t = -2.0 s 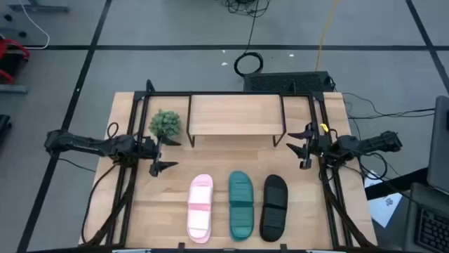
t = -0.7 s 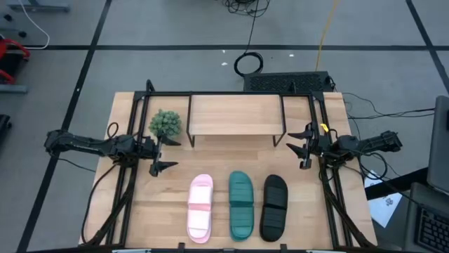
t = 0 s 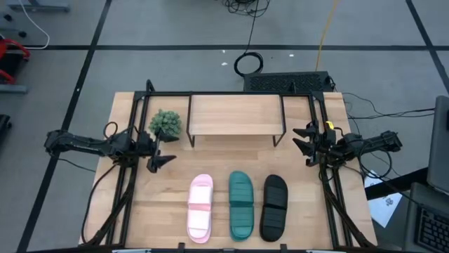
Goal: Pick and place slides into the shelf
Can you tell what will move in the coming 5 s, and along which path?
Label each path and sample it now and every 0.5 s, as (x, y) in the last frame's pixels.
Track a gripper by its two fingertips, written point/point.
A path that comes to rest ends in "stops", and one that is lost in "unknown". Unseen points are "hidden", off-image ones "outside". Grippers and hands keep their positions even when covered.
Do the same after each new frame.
robot's left gripper: (180, 140)/(177, 157) (175, 142)/(168, 159) (167, 142)/(162, 160) (172, 161)/(171, 178) (171, 169)/(172, 188) (171, 167)/(172, 187) stops
robot's right gripper: (290, 141)/(290, 134) (303, 157)/(300, 148) (301, 139)/(299, 129) (288, 174)/(290, 168) (287, 193)/(290, 188) (287, 183)/(290, 179) (283, 181)/(284, 178) (281, 179)/(283, 176) (279, 180)/(281, 178) (276, 183)/(278, 181) (276, 183)/(278, 181)

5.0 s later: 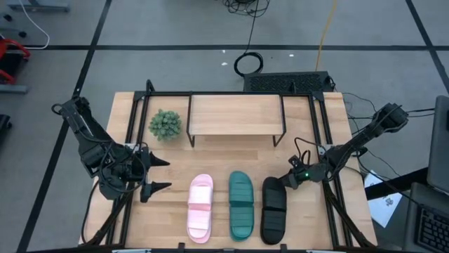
black slide sandal: (274, 211) (274, 211) (274, 211) (271, 211) (270, 212) (272, 198) (263, 177) (248, 141) (235, 115) (235, 108) (235, 110)
robot's right gripper: (276, 183)/(278, 181) (276, 183)/(277, 182) (276, 182)/(276, 182) (275, 182)/(275, 182) (275, 183)/(275, 183) (280, 169)/(280, 169) (273, 146)/(273, 146) (251, 108)/(251, 108) (238, 84)/(238, 84) (238, 79)/(238, 79) (238, 80)/(238, 80)

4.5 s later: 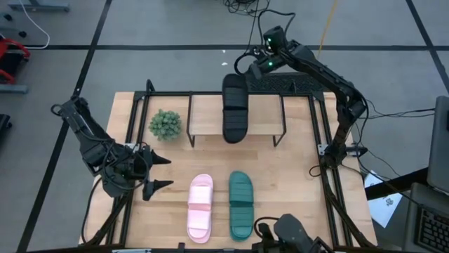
robot's right gripper: (238, 79)/(238, 79) (238, 80)/(238, 80) (238, 83)/(238, 83) (238, 84)/(238, 84) (238, 86)/(238, 86) (238, 86)/(239, 86) (237, 90)/(237, 90) (236, 90)/(236, 90) (236, 90)/(237, 89) (238, 82)/(240, 82) (258, 73)/(259, 70)

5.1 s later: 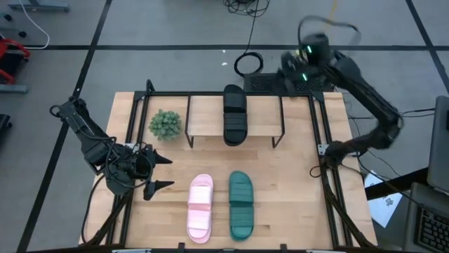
green slide sandal: (241, 205) (241, 205) (241, 205) (241, 205) (241, 205) (241, 205) (241, 206) (241, 208) (242, 208) (246, 200) (252, 191)
robot's right gripper: (263, 89)/(263, 86) (271, 175)/(270, 169) (261, 175)/(261, 172) (257, 174)/(258, 171) (250, 179)/(251, 176) (246, 175)/(248, 173) (240, 179)/(241, 176) (240, 180)/(241, 179) (240, 180)/(240, 180) (246, 172)/(246, 172) (255, 165)/(255, 165)

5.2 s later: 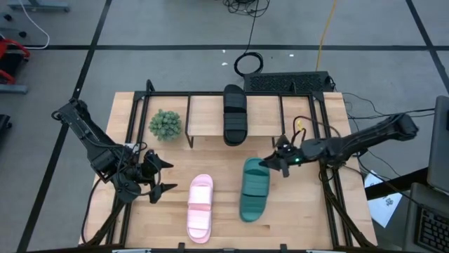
green slide sandal: (255, 190) (260, 164) (266, 139) (270, 117) (269, 113) (267, 109) (267, 106) (266, 109) (265, 111) stops
robot's left gripper: (174, 167)/(178, 185) (174, 166)/(178, 184) (175, 163)/(180, 181) (175, 164)/(180, 181) (176, 163)/(181, 180) (176, 161)/(182, 178) (177, 161)/(183, 177) (177, 160)/(183, 176) (178, 157)/(185, 173) stops
robot's right gripper: (259, 163)/(259, 163) (283, 140)/(283, 140) (290, 109)/(290, 108) (275, 88)/(275, 88) (271, 81)/(271, 81) (269, 80)/(269, 80) (269, 77)/(269, 77) (267, 84)/(267, 84) (268, 83)/(268, 83) (267, 82)/(267, 82) (264, 84)/(264, 84)

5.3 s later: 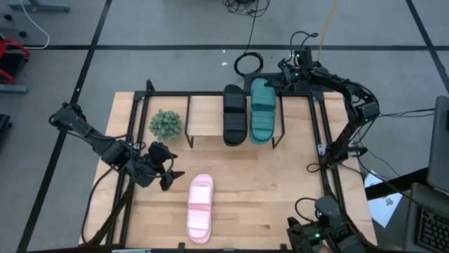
robot's left gripper: (178, 157)/(185, 172) (178, 157)/(185, 172) (178, 157)/(185, 173) (178, 157)/(185, 173) (178, 157)/(185, 173) (178, 157)/(185, 173) (178, 157)/(185, 173) (179, 155)/(186, 171) (179, 156)/(186, 171) (186, 176)/(192, 192) (189, 170)/(196, 184)
robot's right gripper: (264, 84)/(264, 84) (261, 84)/(261, 84) (262, 85)/(262, 86) (262, 87)/(262, 88) (263, 86)/(262, 88) (264, 85)/(263, 87) (267, 81)/(267, 83) (277, 69)/(276, 70) (283, 106)/(280, 105) (277, 152)/(275, 150) (278, 164)/(275, 162)

